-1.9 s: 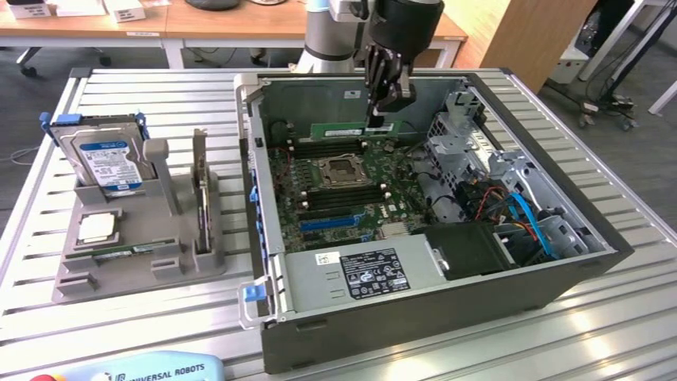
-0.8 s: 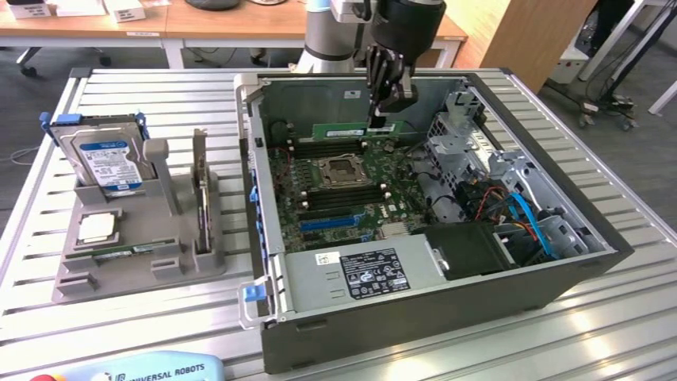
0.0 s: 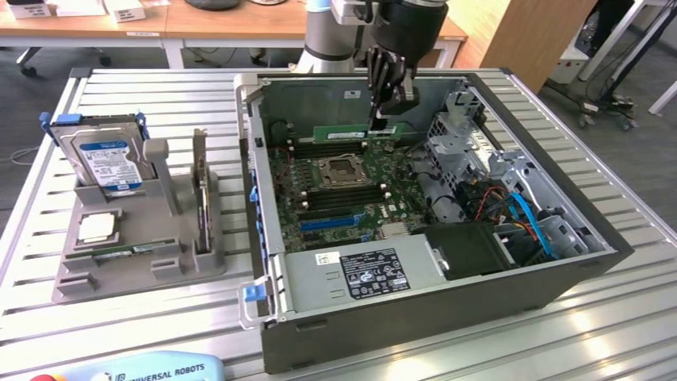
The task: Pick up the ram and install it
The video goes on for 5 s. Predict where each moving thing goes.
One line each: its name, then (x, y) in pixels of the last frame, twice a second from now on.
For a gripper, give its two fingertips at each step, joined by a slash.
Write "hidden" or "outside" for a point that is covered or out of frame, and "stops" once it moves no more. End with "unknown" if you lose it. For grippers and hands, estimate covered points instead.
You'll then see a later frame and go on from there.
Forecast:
green RAM stick: (359, 132) (358, 135) (357, 138) (356, 143) (355, 147) (354, 151) (354, 154) (353, 157) stops
gripper: (375, 126)/(375, 127) (375, 128)/(375, 128) (374, 132)/(374, 133) (372, 137)/(373, 138) (371, 142)/(371, 143) (370, 146)/(370, 147) (369, 149)/(369, 150) stops

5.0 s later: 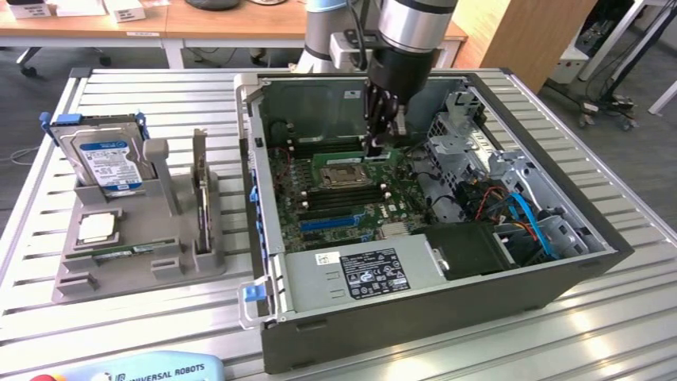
green RAM stick: (357, 159) (357, 160) (356, 162) (354, 165) (354, 169) (353, 173) (353, 175) (353, 177) stops
gripper: (371, 153)/(371, 154) (372, 154)/(372, 155) (371, 156)/(371, 157) (370, 160)/(370, 161) (369, 163)/(369, 164) (368, 166)/(369, 167) (368, 169)/(368, 169) stops

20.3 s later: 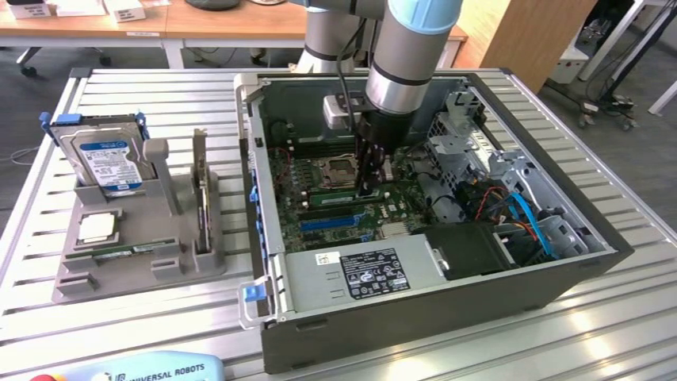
gripper: (361, 187)/(364, 194) (362, 184)/(364, 191) (363, 180)/(366, 187) (364, 175)/(367, 182) (365, 171)/(368, 178) stops

